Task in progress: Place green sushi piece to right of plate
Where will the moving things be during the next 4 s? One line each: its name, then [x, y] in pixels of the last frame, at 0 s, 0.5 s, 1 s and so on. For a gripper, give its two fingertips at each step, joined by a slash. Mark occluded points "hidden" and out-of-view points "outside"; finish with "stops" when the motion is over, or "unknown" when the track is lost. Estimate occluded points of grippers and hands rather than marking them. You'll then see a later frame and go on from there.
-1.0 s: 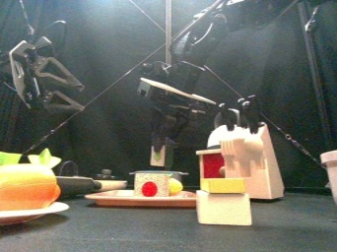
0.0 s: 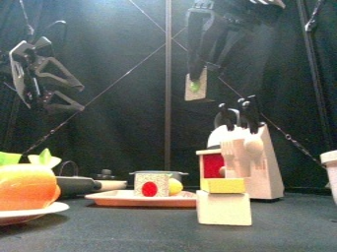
green sushi piece: [199, 85] [236, 115] [255, 150] [248, 178] [247, 180] [250, 185] [249, 193] [248, 193] [246, 194]
right gripper: [194, 80]/[209, 76] [227, 110]/[245, 106] [245, 146]/[263, 142] [237, 174]/[258, 170] [237, 175]/[257, 172] [238, 180]/[259, 177] [227, 182]/[267, 179] [224, 184]/[267, 183] [219, 187]/[265, 186]

